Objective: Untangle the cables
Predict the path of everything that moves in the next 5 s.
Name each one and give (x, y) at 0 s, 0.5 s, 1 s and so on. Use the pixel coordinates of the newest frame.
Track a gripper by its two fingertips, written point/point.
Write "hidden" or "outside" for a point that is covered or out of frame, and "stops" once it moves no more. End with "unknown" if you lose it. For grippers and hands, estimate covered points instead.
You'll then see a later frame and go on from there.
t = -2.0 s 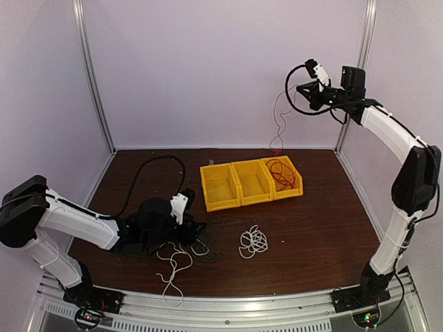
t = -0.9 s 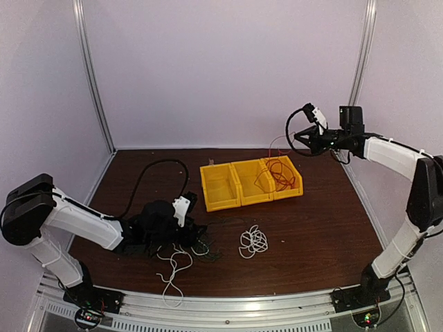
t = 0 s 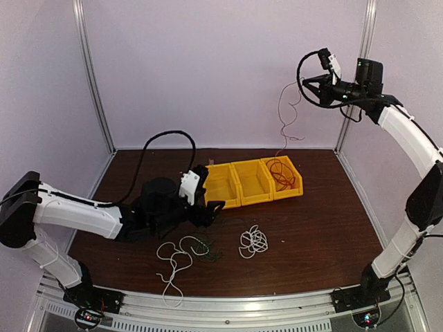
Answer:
red cable: (289, 118) (291, 130) (283, 119) (285, 130) (278, 129) (273, 140) (272, 154) (271, 163) (269, 167) (267, 170) (268, 175)
coiled red cable: (282, 176) (282, 176) (282, 176) (282, 176) (282, 176) (282, 176) (282, 176) (280, 177) (273, 181) (268, 185) (268, 185)
yellow three-compartment bin: (251, 183) (251, 183) (251, 183) (251, 183) (251, 183) (251, 183) (251, 183) (249, 183) (241, 185) (235, 187) (235, 187)
robot's left gripper: (205, 190)/(224, 203) (264, 133)/(285, 149) (259, 136)/(277, 148) (278, 133)/(289, 146) (277, 143)/(277, 143) (273, 138)/(273, 138) (271, 153)/(271, 153) (267, 155)/(267, 155) (258, 172)/(258, 172) (269, 155)/(269, 155) (269, 167)/(269, 167)
robot's right gripper: (303, 84)/(303, 84) (308, 79)/(308, 79) (305, 79)/(305, 79) (301, 88)/(301, 88) (302, 93)/(302, 93) (290, 140)/(290, 140) (283, 162)/(283, 162) (272, 176)/(272, 176) (259, 190)/(259, 190) (268, 171)/(268, 171) (271, 176)/(274, 175)

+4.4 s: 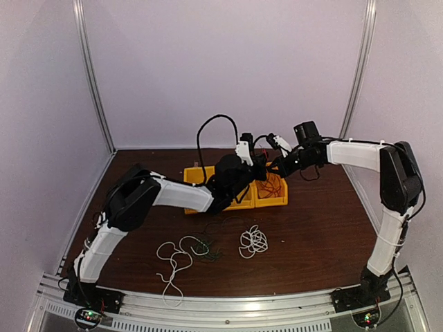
red cable: (267, 169) (267, 174) (268, 179) stops
white cable: (254, 241) (254, 241) (254, 241) (254, 241) (254, 241) (254, 241) (254, 241) (250, 212) (249, 191) (256, 172) (277, 137)
white cable: (253, 243) (253, 243) (253, 243) (253, 243) (253, 243) (253, 243) (253, 243) (248, 217) (244, 211) (237, 221) (229, 236)
robot's left gripper: (267, 156)/(267, 156) (269, 167)/(269, 167) (265, 172)/(272, 172) (252, 175)/(269, 178) (229, 163)/(246, 170) (209, 221)/(218, 228) (210, 226)/(218, 232) (223, 220)/(233, 230) (253, 201)/(257, 205) (247, 208)/(248, 209) (234, 228)/(236, 231)
robot's right gripper: (268, 171)/(268, 171) (271, 176)/(273, 175) (280, 164)/(286, 161) (278, 166)/(284, 162) (284, 166)/(287, 160) (265, 220)/(265, 214) (258, 238)/(258, 231) (253, 206)/(253, 205) (253, 181)/(253, 181) (281, 125)/(281, 125) (289, 101)/(289, 101)

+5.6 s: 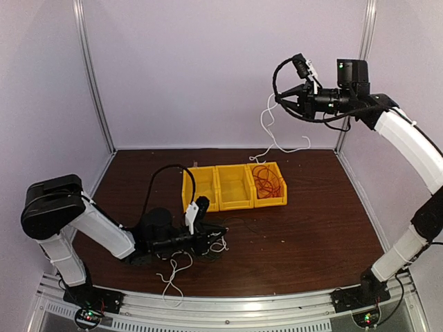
white cable: (275, 137) (240, 158) (241, 173) (224, 163) (231, 169) (229, 176) (232, 184) (233, 188) stops
white cable: (218, 243) (211, 247) (206, 247) (206, 247) (206, 248) (205, 249) (204, 250) (206, 243) (216, 223) (221, 222) (227, 217)
robot's left gripper: (224, 229)/(226, 231) (219, 233)/(220, 235) (213, 232)/(214, 233) (212, 232)/(214, 234) (211, 232)/(213, 234) (210, 234)/(212, 236) (207, 235)/(209, 237) (210, 229)/(212, 232) (218, 207)/(221, 209) (226, 205)/(228, 207) (223, 206)/(225, 209)
robot's right gripper: (276, 99)/(276, 99) (252, 126)/(252, 126) (239, 150)/(239, 150) (231, 135)/(231, 135) (232, 142)/(232, 142) (231, 153)/(231, 153) (237, 171)/(237, 171) (238, 176)/(242, 171) (243, 192)/(245, 183) (234, 211)/(231, 199) (234, 201)/(234, 201)

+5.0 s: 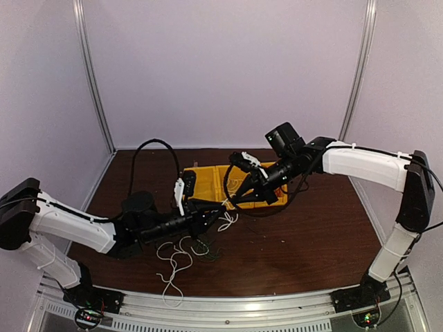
white cable: (227, 216) (240, 183) (242, 178) (241, 178) (238, 162) (223, 163) (229, 175) (232, 185) (234, 186) stops
robot's left gripper: (223, 206)/(225, 209) (213, 214)/(219, 220) (226, 195)/(233, 204) (237, 198)/(237, 198) (188, 213)/(188, 213) (174, 188)/(174, 188) (214, 174)/(214, 174) (224, 172)/(224, 172) (233, 167)/(233, 167) (232, 175)/(233, 174) (227, 172)/(238, 172)
robot's right gripper: (234, 201)/(234, 201) (250, 162)/(250, 162) (250, 165)/(250, 165) (250, 167)/(250, 167) (273, 129)/(273, 129) (260, 149)/(260, 149) (242, 167)/(242, 167) (239, 173)/(243, 171) (259, 156)/(263, 153) (266, 153)/(270, 150) (266, 157)/(270, 154)

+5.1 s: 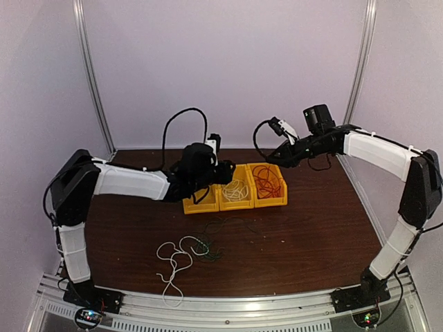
long white cable: (178, 265) (178, 265) (178, 265) (177, 265) (179, 249) (176, 195) (153, 134) (188, 112) (116, 116) (89, 133) (171, 134)
dark green cable: (210, 243) (210, 243) (210, 243) (209, 243) (223, 243) (261, 242) (286, 239) (316, 220) (324, 212) stops
robot's left gripper: (223, 166)/(234, 166) (180, 203)/(188, 205) (166, 258)/(175, 259) (171, 263)/(179, 264) (176, 234)/(176, 234) (138, 139)/(138, 139) (74, 24)/(74, 24) outside outside outside (174, 37)/(174, 37)
robot's right gripper: (267, 160)/(271, 157) (244, 192)/(245, 184) (218, 246)/(216, 234) (215, 249)/(213, 234) (224, 244)/(224, 243) (271, 244)/(271, 244) (293, 238)/(293, 238) (326, 221)/(326, 221) (332, 211)/(332, 211) (329, 207)/(331, 204) (324, 204)/(326, 199)

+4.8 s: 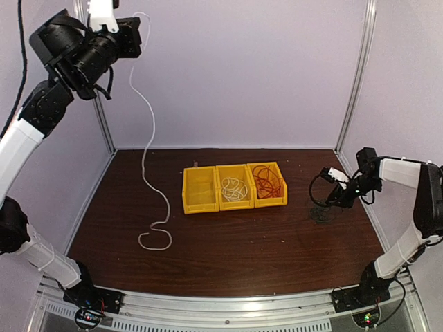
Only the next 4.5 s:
long white cable: (148, 142) (198, 125) (208, 124) (215, 125) (218, 131) (221, 115) (224, 146) (222, 169) (232, 169) (234, 175)
robot's left gripper: (139, 20)/(139, 20) (195, 26)/(195, 26) (213, 19)/(213, 19) (207, 22)/(207, 22) (207, 39)/(207, 39) (203, 76)/(203, 76) (207, 106)/(207, 106) (213, 138)/(213, 138) (232, 137)/(232, 137) (234, 141)/(234, 141)
robot's right gripper: (326, 203)/(328, 199) (322, 206)/(325, 201) (293, 199)/(296, 186) (220, 186)/(225, 175) (219, 161)/(219, 161) (224, 124)/(224, 124) (229, 153)/(229, 153) (229, 182)/(232, 179) (248, 180)/(253, 174) (276, 179)/(281, 172)

